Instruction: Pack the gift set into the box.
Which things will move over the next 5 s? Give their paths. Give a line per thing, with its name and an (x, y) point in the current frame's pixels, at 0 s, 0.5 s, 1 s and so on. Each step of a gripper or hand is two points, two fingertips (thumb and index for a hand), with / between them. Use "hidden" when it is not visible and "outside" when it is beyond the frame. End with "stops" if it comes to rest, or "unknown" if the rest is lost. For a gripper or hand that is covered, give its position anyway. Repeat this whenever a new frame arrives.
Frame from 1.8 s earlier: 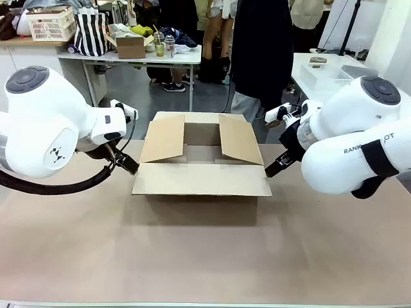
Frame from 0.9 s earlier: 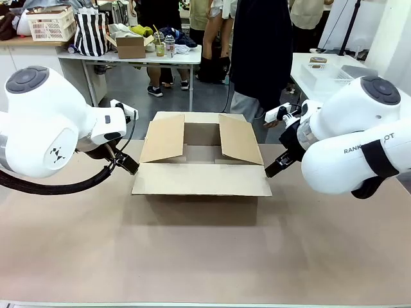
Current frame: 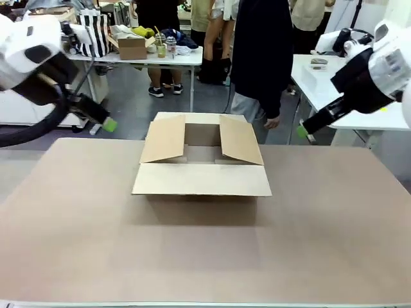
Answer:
hand on the left: (276, 124)/(267, 127) (278, 123)/(270, 126) (280, 121)/(272, 124) (283, 119)/(274, 123) outside outside (324, 53)/(328, 56) (324, 50)/(327, 56) (322, 44)/(327, 53) outside outside
robot's left gripper: (113, 130)/(89, 119) (124, 141)/(102, 131) (112, 106)/(114, 126) (114, 105)/(116, 130) (109, 103)/(113, 128) (135, 99)/(122, 117) (177, 106)/(149, 111) (178, 113)/(147, 110) (180, 110)/(150, 108) (187, 111)/(158, 105) (205, 137)/(180, 129)
robot's right gripper: (324, 119)/(298, 133) (317, 126)/(293, 131) (307, 112)/(300, 83) (301, 112)/(299, 76) (305, 110)/(302, 76) stops

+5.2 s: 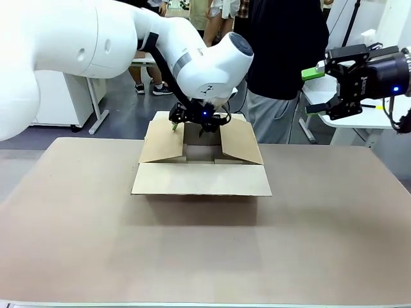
gift set basket with gray CAMPUS pouch: (326, 78) (326, 78) (326, 78) (326, 78) (326, 78) (326, 78) (326, 78) (326, 78) (324, 78) (321, 78) (317, 78)
robot's left gripper: (200, 137)/(175, 129) (183, 137)/(159, 127) (175, 126)/(151, 114) (158, 111)/(131, 99) (149, 110)/(119, 104) (141, 113)/(113, 116) (135, 114)/(114, 125) (125, 116)/(107, 130) stops
robot's right gripper: (305, 111)/(302, 77) (305, 111)/(302, 77) (305, 111)/(302, 77) (305, 111)/(302, 76) (306, 111)/(302, 76) (306, 111)/(302, 76) (306, 111)/(302, 76) (306, 111)/(302, 76) (308, 107)/(303, 72) (250, 102)/(226, 84) (249, 103)/(224, 86)

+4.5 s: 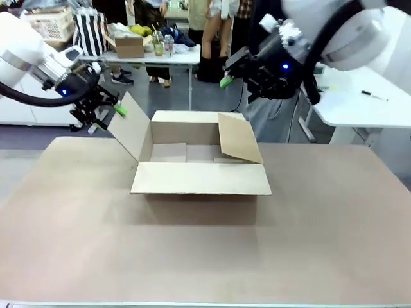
gift set basket with gray CAMPUS pouch: (321, 78) (317, 78) (314, 78) (311, 78) hidden hidden hidden (311, 78) stops
robot's right gripper: (250, 102)/(226, 84) (249, 103)/(224, 86) (248, 104)/(223, 88) (247, 105)/(221, 92) (234, 118)/(206, 113) (232, 128)/(205, 134) (247, 125)/(222, 135) (266, 110)/(238, 118) (289, 110)/(259, 112) (303, 125)/(272, 122) (301, 126)/(270, 122)

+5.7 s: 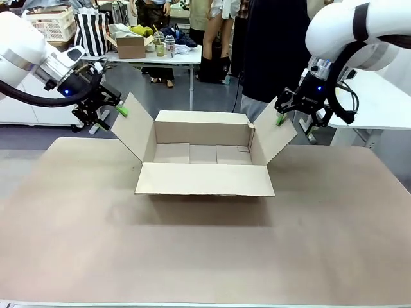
gift set basket with gray CAMPUS pouch: (311, 78) (311, 78) (307, 76) (290, 79) (259, 81) (222, 87) (203, 111) (202, 147) stops
hand on the left: outside outside outside outside (233, 75)/(230, 80) (185, 74)/(181, 79) (162, 96)/(155, 100) (161, 136)/(152, 146) outside outside outside
hand on the right: outside outside outside outside (285, 69)/(289, 73) (259, 77)/(264, 81) (244, 99)/(253, 106) (236, 133)/(250, 144) outside outside outside

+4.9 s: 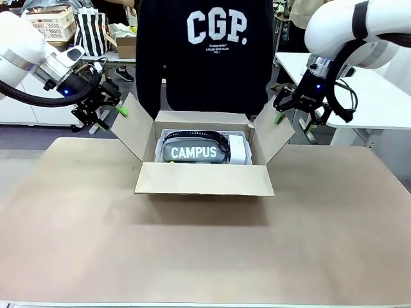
hand on the left: outside outside outside outside outside outside (151, 133)/(145, 139) (157, 120)/(148, 125) (162, 126)/(154, 130) (166, 123)/(151, 130) (171, 135)/(146, 143)
hand on the right: outside outside outside outside (263, 140)/(265, 145) (264, 139)/(266, 144) (269, 135)/(270, 142) (248, 122)/(252, 129) (243, 130)/(249, 135) (235, 122)/(247, 131) (213, 121)/(216, 134)
robot's left gripper: (126, 115)/(109, 129) (126, 115)/(109, 129) (126, 115)/(109, 129) (101, 80)/(96, 106) (7, 46)/(36, 86) (15, 49)/(43, 88) stops
robot's right gripper: (304, 134)/(277, 123) (304, 134)/(277, 123) (304, 134)/(277, 123) (293, 103)/(273, 80) (337, 97)/(344, 58) stops

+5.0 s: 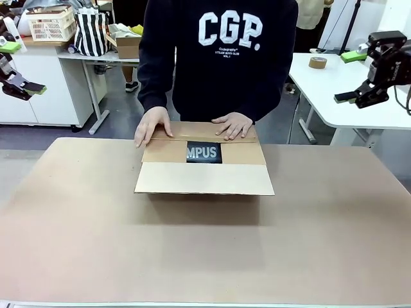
brown cardboard box: (204, 158) (204, 157) (203, 159) (201, 163) (201, 166) (205, 171) (210, 187) stops
hand on the left: (171, 135)/(146, 143) (161, 137)/(152, 154) (165, 134)/(160, 147) (176, 139)/(160, 152) (185, 137)/(162, 148) (188, 129)/(168, 136) (186, 141)/(164, 149) stops
hand on the right: (213, 121)/(216, 134) (216, 123)/(218, 135) (221, 128)/(225, 138) (226, 136)/(235, 144) (230, 137)/(242, 144) (234, 131)/(246, 137) (236, 142)/(249, 144) stops
robot's left gripper: (15, 49)/(43, 88) (15, 49)/(43, 88) (15, 49)/(43, 88) (15, 49)/(43, 88) (15, 49)/(43, 88) (15, 49)/(43, 88) (15, 49)/(43, 88) (15, 49)/(43, 88) (15, 49)/(43, 88) (24, 54)/(48, 89) (72, 88)/(95, 90)
robot's right gripper: (336, 98)/(342, 59) (336, 98)/(342, 59) (336, 98)/(342, 59) (336, 98)/(342, 59) (336, 98)/(342, 59) (336, 98)/(342, 59) (336, 98)/(342, 59) (336, 98)/(342, 59) (336, 98)/(342, 59) (333, 100)/(338, 63) (302, 88)/(303, 78)

